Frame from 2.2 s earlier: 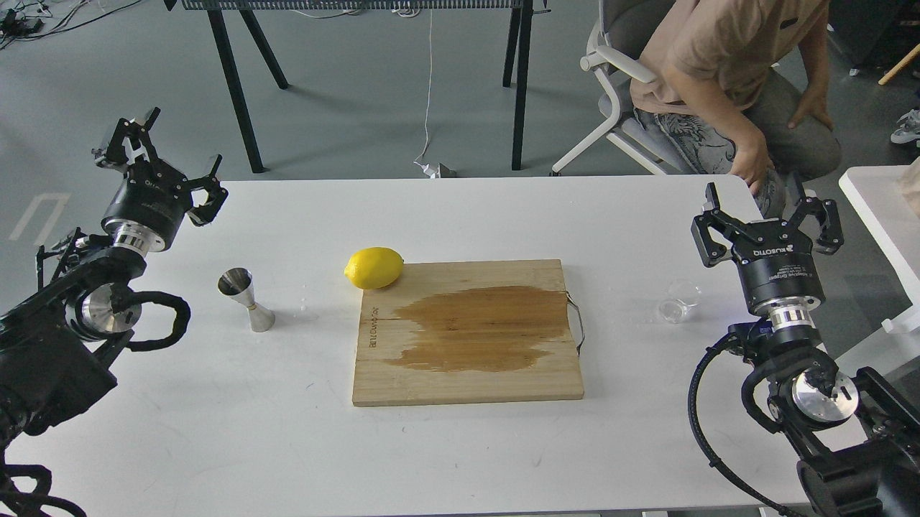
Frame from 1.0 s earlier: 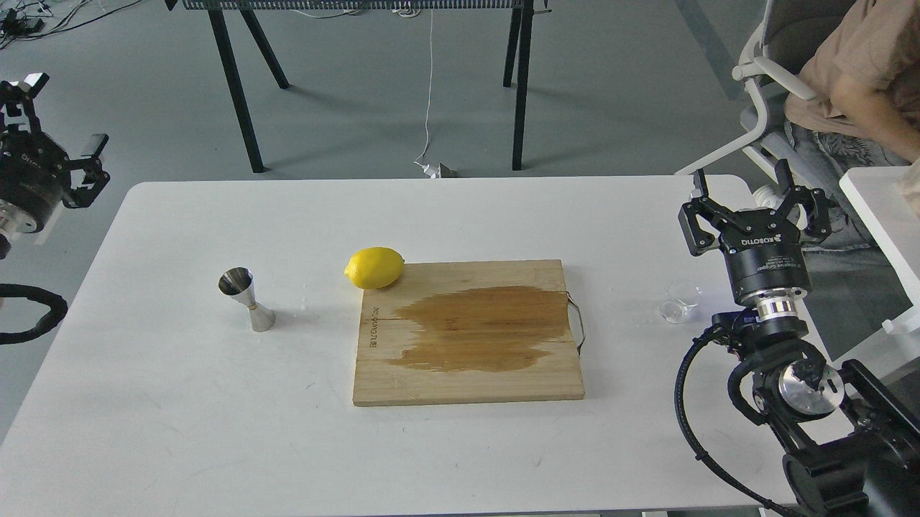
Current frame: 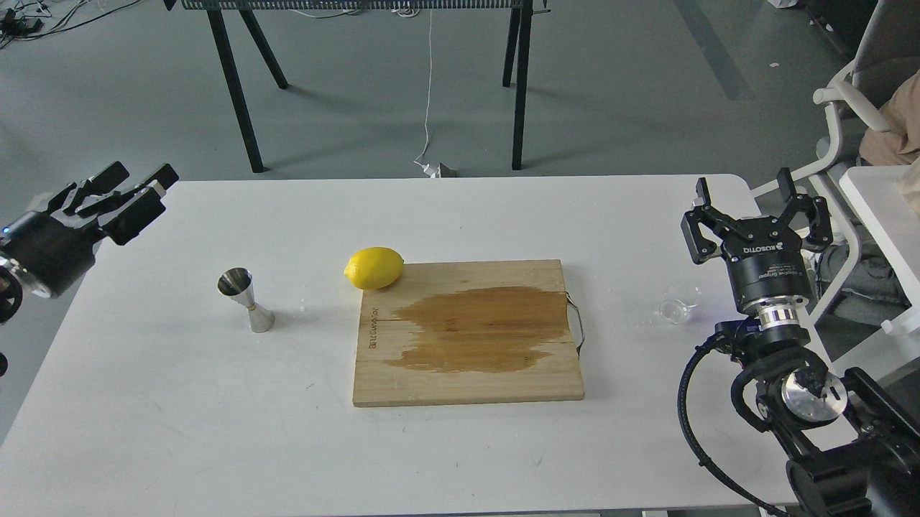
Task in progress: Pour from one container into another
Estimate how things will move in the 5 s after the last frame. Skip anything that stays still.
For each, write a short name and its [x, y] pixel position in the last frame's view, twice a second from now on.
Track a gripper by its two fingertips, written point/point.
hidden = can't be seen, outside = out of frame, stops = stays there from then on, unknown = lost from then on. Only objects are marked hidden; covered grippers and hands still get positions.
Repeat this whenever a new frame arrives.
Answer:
steel jigger: [247, 299] [247, 299] [247, 299] [247, 299] [247, 299] [247, 299] [247, 299] [247, 298] [246, 296] [257, 260] [310, 165]
robot's left gripper: [168, 187]/[121, 181] [219, 312]/[176, 302] [243, 348]/[200, 339] [260, 326]/[218, 319] [276, 320]/[234, 313] [282, 312]/[239, 306] [287, 297]/[246, 291] [277, 296]/[250, 293] [267, 293]/[262, 293] [279, 270]/[275, 269] [339, 161]/[335, 160]
robot's right gripper: [782, 172]/[707, 180] [782, 180]/[708, 188] [785, 182]/[710, 190] [785, 183]/[711, 190] [787, 183]/[712, 190] [788, 185]/[713, 192] [789, 189]/[715, 196] [791, 190]/[716, 197] [792, 191]/[717, 197] [792, 191]/[717, 198] [816, 174]/[738, 181]

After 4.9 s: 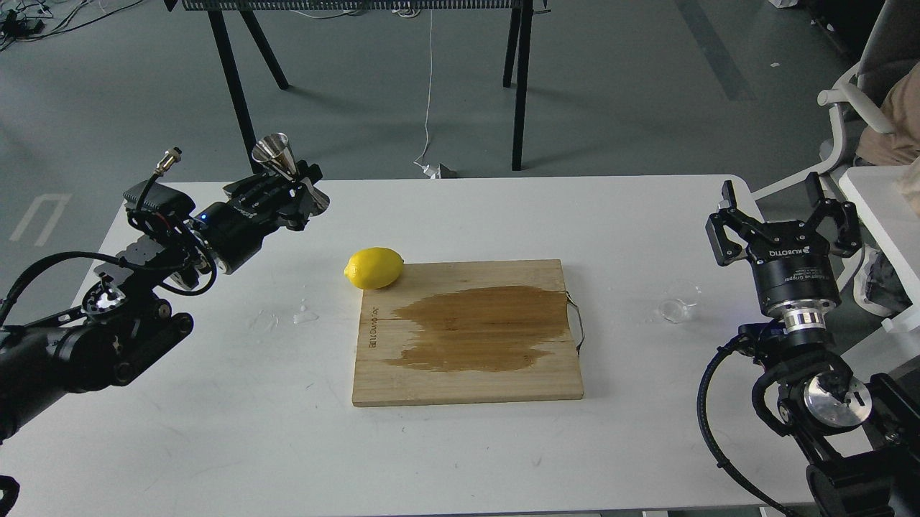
steel jigger: [290, 171] [415, 205] [493, 272] [463, 286] [451, 293] [454, 296] stops
robot's left gripper: [321, 170]/[316, 168] [498, 202]/[494, 199] [510, 282]/[506, 278] [477, 289]/[472, 285] [475, 296]/[463, 287] [483, 301]/[456, 280] [486, 308]/[446, 279] [483, 323]/[444, 294] [487, 333]/[449, 304] [459, 327]/[420, 300] [399, 322]/[362, 298]
robot's right gripper: [812, 175]/[735, 182] [822, 173]/[743, 182] [834, 174]/[754, 184] [831, 179]/[751, 189] [827, 181]/[749, 190] [828, 181]/[749, 191] [827, 183]/[748, 192] [828, 190]/[750, 199] stops

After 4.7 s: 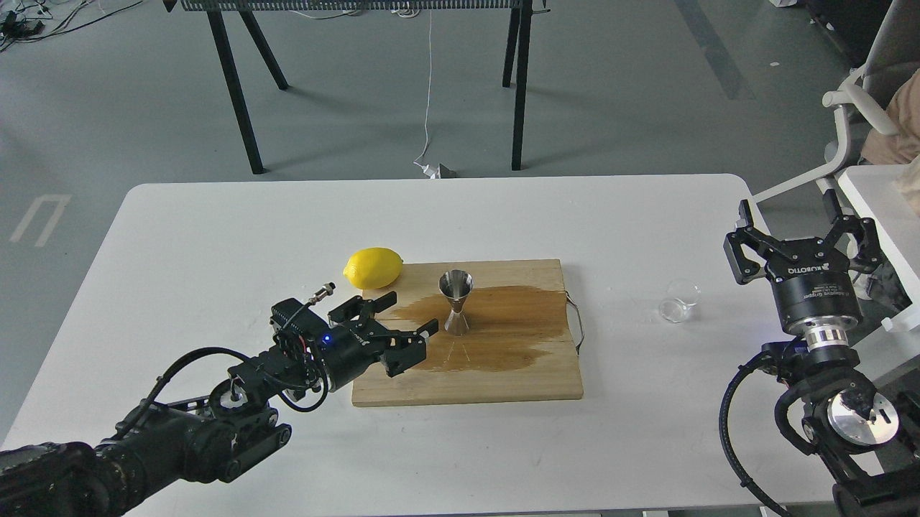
robot's left gripper: [439, 327]/[401, 300] [362, 295]/[330, 295] [274, 158]/[294, 209] [190, 120]/[239, 171] [190, 122]/[239, 173] [188, 127]/[236, 178] [187, 130]/[235, 180] [187, 135]/[234, 184] [189, 137]/[235, 186] [184, 139]/[231, 188] [178, 141]/[224, 190]
robot's right gripper: [828, 192]/[750, 201] [831, 195]/[753, 203] [828, 262]/[755, 262] [773, 321]/[709, 324] [747, 329]/[686, 332] [724, 320]/[666, 324] [714, 305]/[658, 309] [709, 300]/[656, 304] [703, 293]/[657, 296] [694, 291]/[656, 294] [689, 291]/[661, 294]

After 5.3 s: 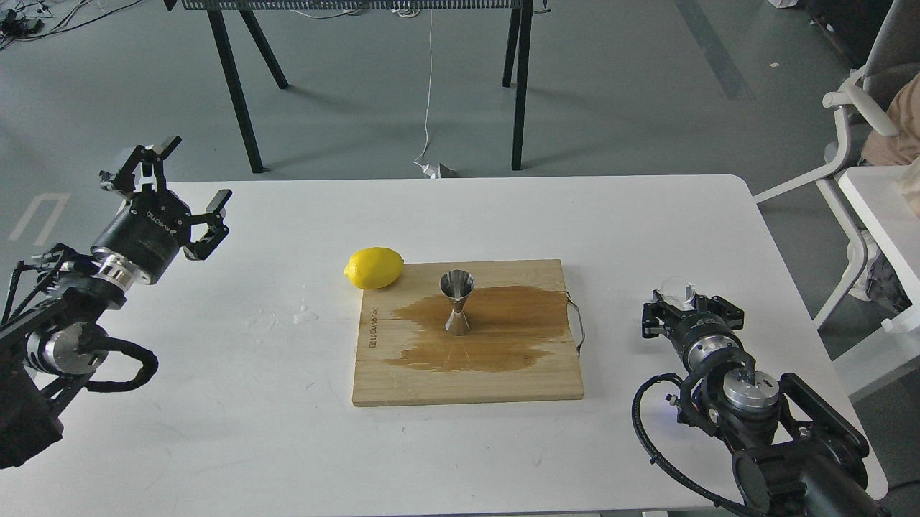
small clear glass cup: [674, 300] [643, 281] [601, 254] [543, 228] [493, 238] [458, 249] stops
robot's right gripper: [688, 291]/[661, 293] [681, 291]/[655, 294] [638, 257]/[612, 265] [549, 207]/[528, 227] [493, 217]/[480, 241] [458, 220]/[451, 245] [465, 221]/[461, 246] [449, 225]/[450, 249] [466, 223]/[468, 246] [459, 226]/[463, 249] [453, 227]/[459, 248]

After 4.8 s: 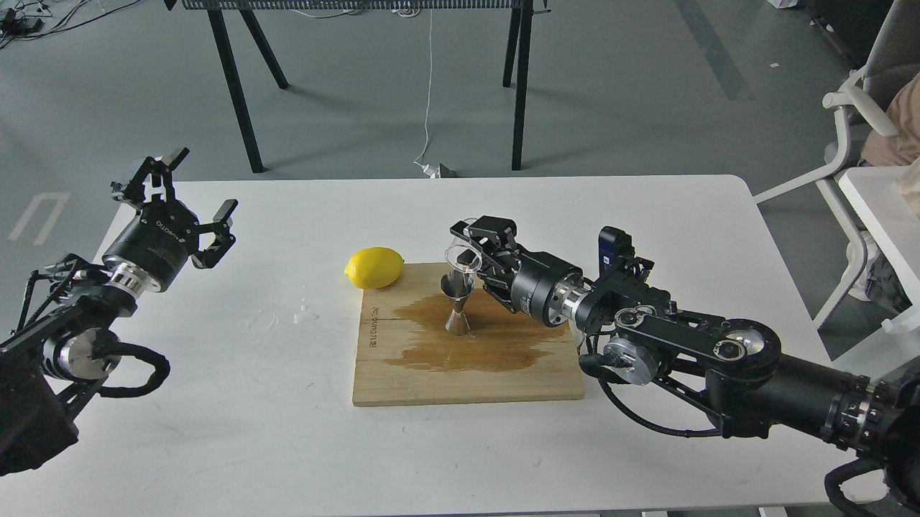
small clear glass cup: [466, 251] [461, 250] [456, 249] [454, 248] [455, 241] [453, 240] [501, 208] [610, 195] [687, 260] [714, 297] [697, 297]
robot's right gripper: [456, 229]/[461, 251] [448, 232]/[456, 252] [444, 232]/[453, 251] [441, 237]/[453, 254] [441, 233]/[455, 248] [434, 231]/[448, 245] [477, 188]/[481, 211] [667, 167]/[642, 186] [737, 248]/[708, 252] [733, 295]/[707, 295] [704, 286]/[678, 288]

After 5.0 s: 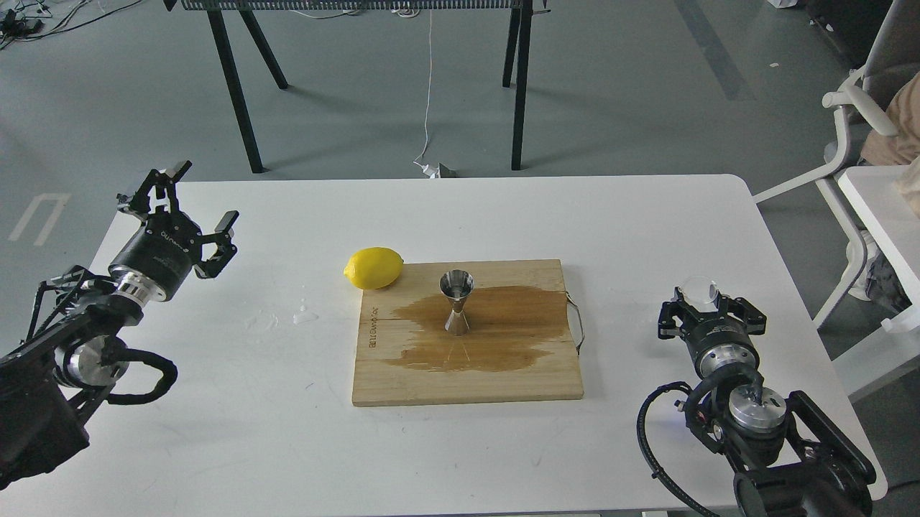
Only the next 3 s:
small clear glass cup: [697, 297] [682, 300] [674, 303] stops
robot's left gripper: [189, 166]/[232, 212] [188, 166]/[231, 212] [188, 166]/[231, 212] [188, 166]/[231, 212] [187, 169]/[230, 215] [177, 180]/[219, 225] [164, 180]/[207, 224]
robot's right gripper: [706, 287]/[680, 288] [693, 289]/[659, 293] [696, 292]/[657, 296] [708, 298]/[651, 303] [717, 293]/[657, 298] [771, 184]/[699, 205] [778, 187]/[711, 214]

